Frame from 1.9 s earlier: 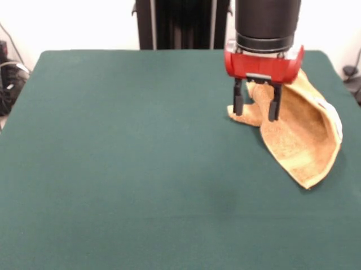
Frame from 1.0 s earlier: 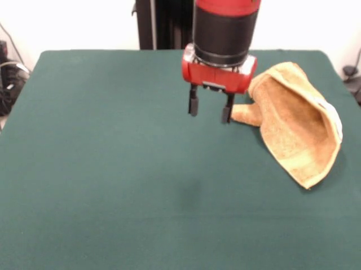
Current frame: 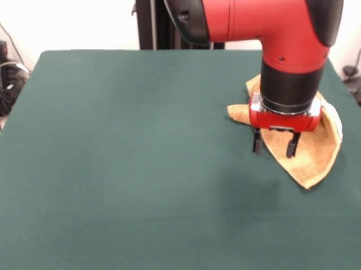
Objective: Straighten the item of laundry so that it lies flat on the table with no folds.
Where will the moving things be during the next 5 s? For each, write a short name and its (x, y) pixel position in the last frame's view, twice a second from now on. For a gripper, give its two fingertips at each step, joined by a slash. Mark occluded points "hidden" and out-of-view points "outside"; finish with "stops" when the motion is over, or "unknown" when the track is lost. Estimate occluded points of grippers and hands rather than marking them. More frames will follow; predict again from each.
orange towel: (296, 123) (296, 123) (296, 124) (293, 123) (293, 123) (293, 123) (291, 123) (288, 123) (284, 123) stops
gripper: (287, 158)/(262, 155) (287, 169)/(264, 166) (288, 169)/(265, 166) (282, 168)/(272, 167) (277, 168)/(277, 168) (277, 168)/(277, 168) (275, 168)/(275, 168) (268, 168)/(268, 168) (229, 165)/(229, 165) (181, 151)/(181, 151) (158, 144)/(143, 139)

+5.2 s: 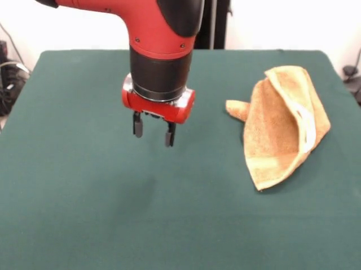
gripper: (165, 146)/(142, 138) (205, 148)/(182, 141) (264, 147)/(239, 143) (283, 161)/(259, 158) (283, 172)/(260, 169) (277, 152)/(254, 148) (273, 122)/(248, 117) (272, 139)/(247, 135) (261, 147)/(238, 142) (248, 149)/(226, 145) (248, 156)/(227, 151)

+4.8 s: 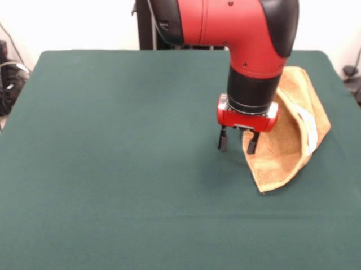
orange towel: (284, 125) (284, 125) (284, 124) (284, 124) (284, 124) (284, 124) (285, 126) (285, 127) (284, 127) (277, 129) (249, 134)
gripper: (248, 156)/(227, 151) (248, 156)/(227, 151) (249, 154)/(227, 149) (250, 151)/(228, 146) (253, 149)/(232, 144) (256, 150)/(235, 145) (256, 155)/(235, 150) (253, 155)/(253, 155) (252, 156)/(252, 156) (245, 157)/(245, 157) (204, 159)/(204, 159)

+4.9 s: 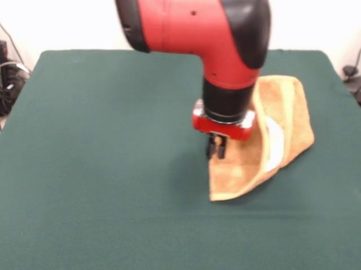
orange towel: (256, 133) (222, 139) (184, 138) (164, 131) (162, 124) (154, 119) (128, 108) (125, 106) (130, 108) stops
gripper: (217, 159)/(217, 159) (175, 158)/(175, 158) (124, 146)/(124, 146) (102, 125)/(102, 125) (108, 117)/(108, 117) (100, 110)/(100, 110) (78, 84)/(78, 84) (62, 79)/(48, 69) (67, 82)/(53, 72) (90, 92)/(77, 84) (108, 106)/(94, 99)

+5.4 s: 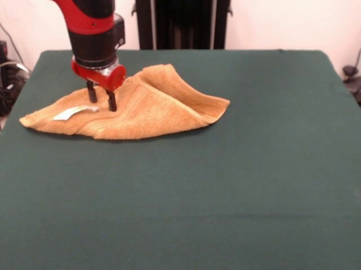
orange towel: (130, 108) (130, 108) (130, 107) (130, 108) (130, 108) (134, 110) (139, 112) stops
gripper: (112, 112)/(98, 104) (109, 110)/(102, 107) (107, 109)/(107, 109) (107, 109)/(107, 109) (111, 111)/(97, 104) (113, 112)/(100, 104) (144, 112)/(131, 103) (165, 93)/(149, 85) (157, 70)/(139, 62) (170, 82)/(152, 76) (203, 84)/(184, 78)

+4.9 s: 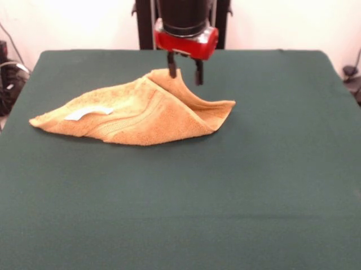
gripper: (196, 84)/(178, 78) (203, 82)/(185, 77) (184, 90)/(168, 84) (186, 100)/(173, 92) (181, 85)/(168, 77) (160, 64)/(159, 63) (161, 64)/(157, 60) (167, 66)/(154, 57) (170, 78)/(158, 69) (185, 88)/(173, 80) (200, 87)/(188, 79)

